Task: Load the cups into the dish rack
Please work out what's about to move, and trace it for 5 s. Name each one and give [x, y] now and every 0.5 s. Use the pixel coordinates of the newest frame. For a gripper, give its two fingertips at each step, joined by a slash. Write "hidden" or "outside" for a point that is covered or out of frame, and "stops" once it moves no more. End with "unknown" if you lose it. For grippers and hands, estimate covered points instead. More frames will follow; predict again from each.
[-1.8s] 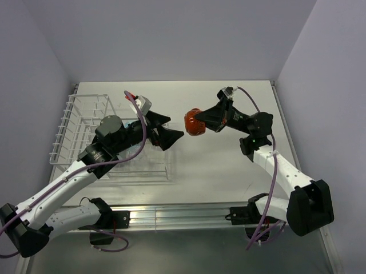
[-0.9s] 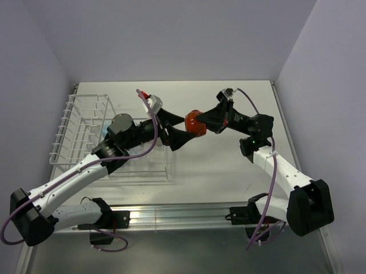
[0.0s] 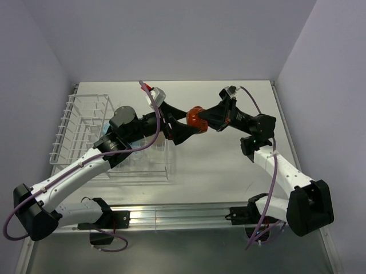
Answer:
red mug: [197, 120] [197, 118] [197, 120] [198, 117] [195, 117] [192, 118] [192, 119] [189, 123] [182, 125] [162, 126] [150, 136]
robot's left gripper: [188, 114]/[198, 128] [188, 112]/[198, 126] [190, 116]/[196, 129] [190, 115]/[196, 126] [192, 113]/[197, 124] [193, 114]/[197, 123] [192, 116]/[196, 124] [188, 119]/[195, 126] [180, 121]/[188, 127] [155, 124]/[170, 127] [141, 137]/[158, 139]
robot's right gripper: [197, 115]/[196, 115] [197, 113]/[197, 114] [196, 115]/[196, 116] [198, 114]/[197, 114] [194, 114]/[193, 114] [192, 115]/[191, 115] [190, 115]/[190, 116] [190, 116]/[189, 119] [195, 118]/[196, 121] [205, 121]/[208, 123] [208, 123]/[213, 125]

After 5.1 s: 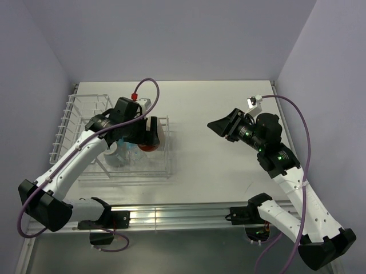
red mug: [149, 140] [150, 143] [151, 145] [153, 149] [152, 151] stops
robot's left gripper: [141, 140]/[158, 142] [142, 143]/[159, 146] [144, 144]/[161, 147] [147, 148]/[163, 152] [145, 150]/[162, 154] [144, 151]/[161, 155] stops

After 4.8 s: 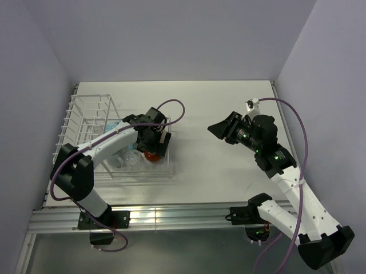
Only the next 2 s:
robot's left gripper: [144, 152]/[163, 157] [145, 151]/[164, 156] [147, 146]/[165, 152] [145, 131]/[165, 136] [133, 113]/[155, 118]
robot's right gripper: [209, 127]/[215, 129] [209, 127]/[215, 129] [209, 127]/[215, 129] [209, 128]/[216, 130] [227, 125]/[241, 127]

